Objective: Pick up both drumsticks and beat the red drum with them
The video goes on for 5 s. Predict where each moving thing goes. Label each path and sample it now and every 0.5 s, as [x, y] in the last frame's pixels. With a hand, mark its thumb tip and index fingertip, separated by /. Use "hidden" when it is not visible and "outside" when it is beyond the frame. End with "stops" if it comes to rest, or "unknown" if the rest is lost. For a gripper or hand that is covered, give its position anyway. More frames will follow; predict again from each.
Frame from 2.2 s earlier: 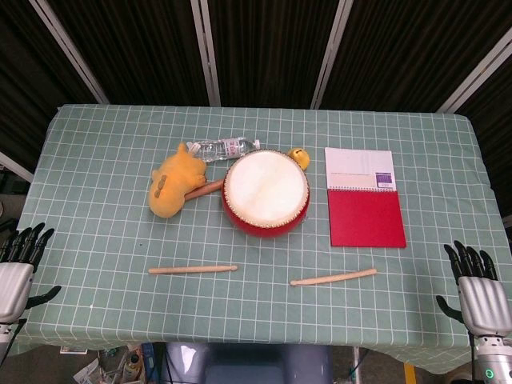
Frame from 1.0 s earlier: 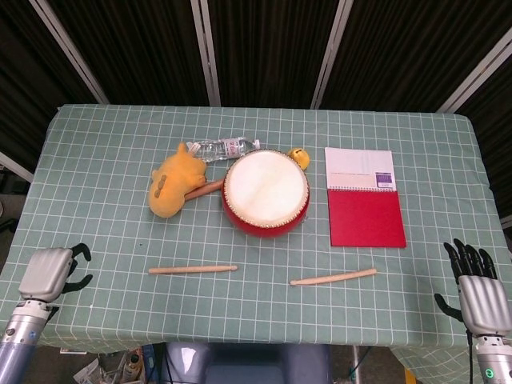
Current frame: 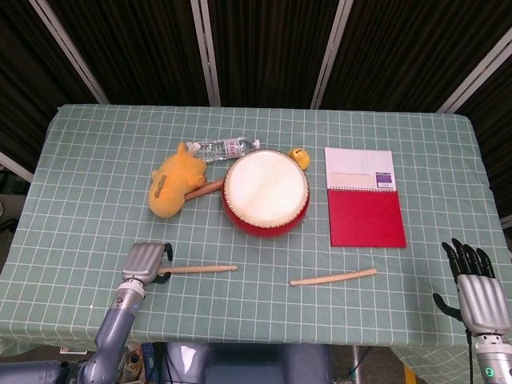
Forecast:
wooden drumstick: [193, 270] [193, 270] [192, 263] [179, 249] [152, 245] [148, 244] [146, 242] [146, 242] [145, 241] [145, 241] [151, 232]
wooden drumstick: [334, 278] [334, 278] [334, 278] [334, 278] [334, 278] [334, 278] [334, 278] [334, 278] [334, 276] [333, 273] [346, 260]
left robot hand: [170, 273]/[170, 260] [173, 273]/[172, 263] [171, 267]/[170, 260] [155, 255]/[153, 248] [127, 250]/[125, 242] [124, 249]/[122, 241] [123, 248]/[121, 240] [123, 248]/[121, 240] [122, 247]/[120, 239] [122, 247]/[120, 239] [126, 237]/[125, 229]
right robot hand: [434, 294]/[443, 243] [434, 294]/[443, 243] [435, 294]/[443, 243] [429, 296]/[434, 247] [403, 295]/[402, 258] [378, 286]/[376, 265] [365, 283]/[364, 266] [359, 281]/[359, 267] [359, 279]/[358, 269] [360, 279]/[360, 270] [375, 271]/[376, 263]

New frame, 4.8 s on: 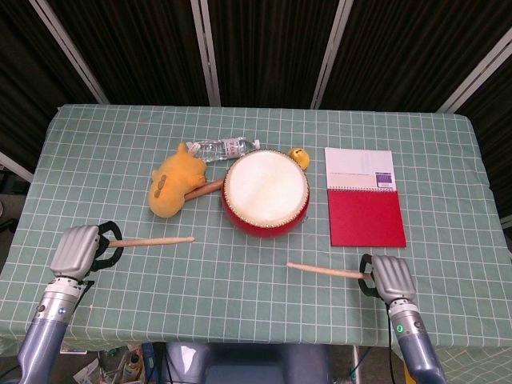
wooden drumstick: [145, 242] [160, 218] [185, 174] [194, 145] [186, 144] [186, 147] [214, 155] [234, 173] [221, 178] [206, 140] [191, 129]
wooden drumstick: [332, 272] [367, 243] [366, 202] [355, 173] [340, 191] [342, 190] [360, 183] [379, 181] [381, 183] [362, 175] [330, 172]
left robot hand: [122, 247]/[120, 239] [134, 222]/[132, 214] [158, 177]/[156, 169] [168, 150]/[166, 142] [159, 148]/[158, 140] [160, 151]/[159, 143] [186, 157]/[186, 149] [206, 171]/[208, 163] [195, 179]/[196, 170] [179, 142]/[178, 134] [164, 131]/[163, 123]
right robot hand: [361, 279]/[362, 271] [395, 259]/[398, 251] [394, 219]/[398, 211] [379, 192]/[383, 184] [366, 203]/[368, 195] [371, 199]/[372, 190] [388, 196]/[390, 188] [404, 198]/[408, 190] [407, 199]/[411, 191] [389, 188]/[392, 180] [360, 182]/[362, 173]

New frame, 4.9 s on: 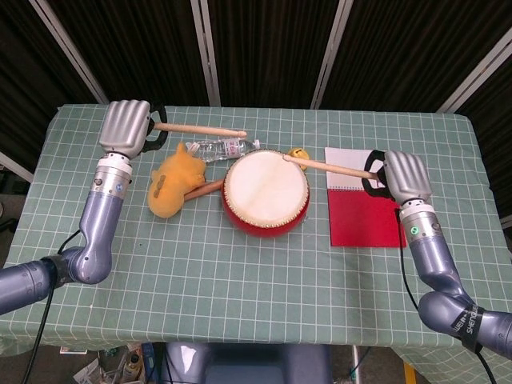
wooden drumstick: [194, 130] [182, 129] [189, 140] [220, 147] [231, 172] [221, 167] [192, 137] [172, 132] [166, 131] [166, 140] [166, 194]
wooden drumstick: [334, 169] [314, 187] [322, 198] [357, 181] [375, 189] [373, 189] [359, 178] [338, 175] [322, 187] [335, 189] [370, 219]
left robot hand: [166, 130]/[165, 122] [155, 132]/[154, 124] [162, 141]/[160, 133] [192, 147]/[191, 139] [202, 170]/[204, 162] [190, 166]/[193, 157] [165, 140]/[163, 132] [146, 136]/[144, 128] [142, 136]/[140, 128] [142, 144]/[140, 136] [144, 197]/[143, 189]
right robot hand: [364, 179]/[366, 170] [346, 191]/[346, 183] [350, 197]/[349, 186] [389, 188]/[390, 179] [406, 196]/[407, 187] [404, 197]/[407, 188] [390, 189]/[394, 180] [367, 187]/[369, 178] [351, 196]/[352, 187] [368, 195]/[367, 185] [399, 226]/[400, 217]

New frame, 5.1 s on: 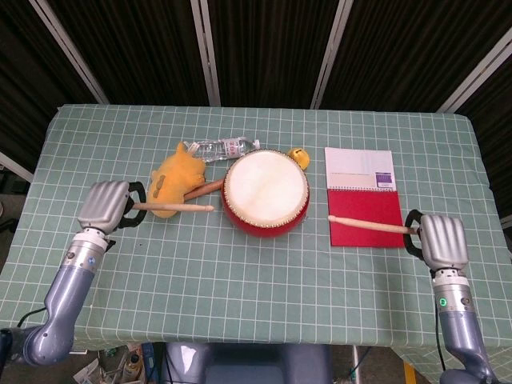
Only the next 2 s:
wooden drumstick: [166, 207] [187, 240] [199, 252] [199, 256] [198, 257]
wooden drumstick: [378, 226] [376, 254] [372, 270] [366, 258] [364, 250]
left robot hand: [145, 210]/[143, 202] [166, 242]/[166, 234] [174, 251]/[176, 241] [169, 262]/[174, 233] [146, 263]/[149, 215]
right robot hand: [406, 234]/[407, 226] [403, 262]/[404, 254] [402, 277]/[401, 268] [402, 283]/[397, 256] [405, 278]/[402, 236]

